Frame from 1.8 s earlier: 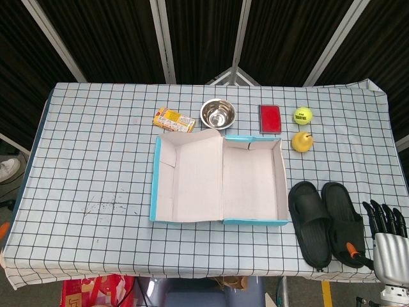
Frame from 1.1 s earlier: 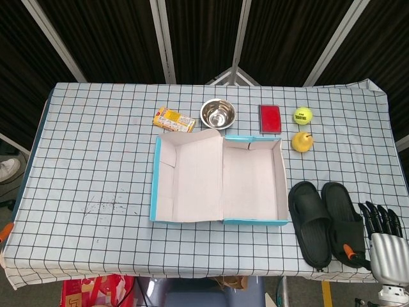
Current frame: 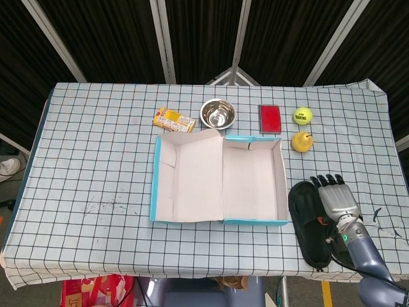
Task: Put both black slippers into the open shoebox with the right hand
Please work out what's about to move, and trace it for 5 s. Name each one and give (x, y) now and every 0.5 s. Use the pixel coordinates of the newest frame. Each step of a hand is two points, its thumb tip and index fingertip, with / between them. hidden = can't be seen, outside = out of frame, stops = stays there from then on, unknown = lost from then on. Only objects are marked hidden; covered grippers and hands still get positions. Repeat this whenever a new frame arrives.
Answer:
black slipper: (310, 224) (310, 224) (310, 224) (310, 224) (311, 228) (314, 232) (329, 220) (327, 193) (279, 165) (261, 155) (258, 160)
right robot hand: (319, 218)/(311, 177) (321, 225)/(316, 184) (320, 228)/(315, 187) (315, 227)/(311, 188) (315, 226)/(310, 192) (319, 223)/(312, 194) (334, 212)/(329, 182) (337, 188)/(333, 154) (290, 165)/(289, 129) (271, 157)/(270, 122) (267, 163)/(267, 130)
left robot hand: (1, 218)/(0, 189) outside (3, 210)/(0, 182) (3, 210)/(0, 182) (3, 210)/(0, 182) (4, 210)/(0, 182) (3, 210)/(0, 182) (5, 209)/(0, 181) (1, 209)/(0, 181) outside (3, 208)/(0, 180)

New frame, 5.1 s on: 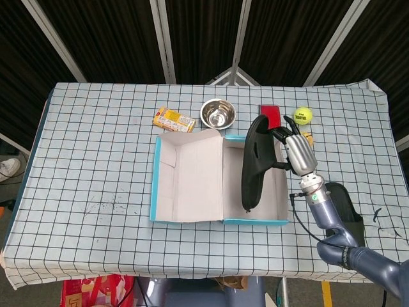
black slipper: (258, 162) (252, 168) (244, 169) (240, 174) (238, 178) (238, 182) (240, 185) (241, 188) (238, 186) (238, 184) (240, 188)
open turquoise shoebox: (219, 179) (219, 179) (219, 179) (219, 181) (219, 182) (219, 184) (220, 187) (220, 191) (218, 188) (217, 185) (219, 188)
right robot hand: (267, 164)/(267, 132) (261, 171)/(261, 138) (253, 172)/(254, 140) (250, 178)/(250, 146) (248, 182)/(246, 150) (248, 184)/(246, 153) (250, 186)/(246, 156) (250, 188)/(243, 159) (248, 185)/(242, 156) (248, 183)/(242, 155) (251, 186)/(243, 158)

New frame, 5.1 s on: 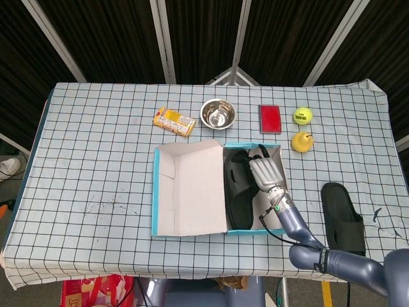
black slipper: (241, 189) (242, 190) (243, 196) (244, 197) (245, 198) (249, 197) stops
open turquoise shoebox: (220, 189) (220, 190) (223, 196) (224, 198) (225, 199) (230, 198) stops
right robot hand: (251, 187)/(243, 159) (252, 189)/(243, 161) (253, 193)/(245, 165) (255, 194)/(248, 162) (256, 195)/(249, 159) (258, 194)/(249, 159) (259, 197)/(251, 159) (265, 196)/(255, 157) (289, 184)/(285, 141) (340, 194)/(339, 150) (359, 217)/(357, 173)

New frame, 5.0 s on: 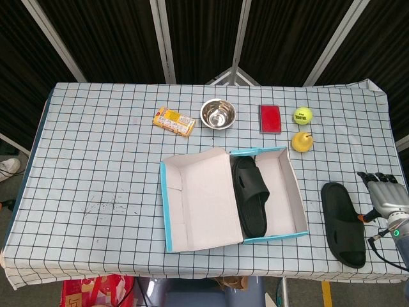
black slipper: (344, 225) (344, 225) (344, 225) (344, 225) (344, 225) (342, 225) (345, 212) (359, 180) (320, 162) (288, 170) (285, 181)
right robot hand: (359, 217)/(357, 173) (368, 242)/(370, 196) (364, 253)/(368, 210) (354, 255)/(358, 213) (350, 253)/(354, 214) (348, 253)/(355, 217) (348, 239)/(361, 207) (359, 208)/(376, 175) (325, 191)/(333, 155) (296, 201)/(302, 161) (294, 209)/(298, 171)
left robot hand: (1, 204)/(0, 177) (4, 205)/(0, 177) (8, 205)/(0, 178) (10, 206)/(0, 178) (11, 206)/(0, 178) stops

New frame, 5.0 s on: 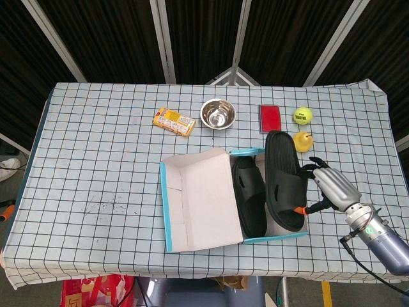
black slipper: (251, 196) (251, 196) (251, 196) (251, 196) (251, 196) (251, 196) (251, 196) (251, 196) (253, 192) (256, 190) (256, 190)
black slipper: (285, 181) (284, 193) (274, 201) (274, 196) (273, 194) (271, 193) (270, 194) (269, 194) (271, 191) (274, 190) (276, 190)
open turquoise shoebox: (231, 198) (231, 198) (231, 198) (231, 198) (231, 198) (231, 198) (231, 198) (231, 198) (233, 194) (236, 189) (237, 189)
right robot hand: (294, 209)/(298, 171) (292, 216)/(296, 181) (282, 223)/(283, 187) (282, 215)/(283, 182) (280, 212)/(281, 179) (278, 209)/(279, 177) (277, 212)/(277, 181) (277, 213)/(276, 181) (278, 211)/(278, 180) (281, 212)/(281, 182) (282, 213)/(282, 183)

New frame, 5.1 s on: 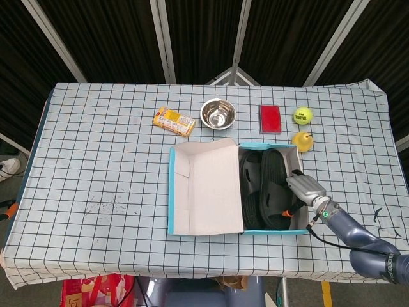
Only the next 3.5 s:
right robot hand: (282, 214)/(282, 184) (287, 218)/(285, 185) (290, 218)/(282, 182) (293, 219)/(280, 181) (297, 221)/(283, 181) (303, 210)/(294, 171) (309, 203)/(309, 170) (313, 219)/(314, 194)

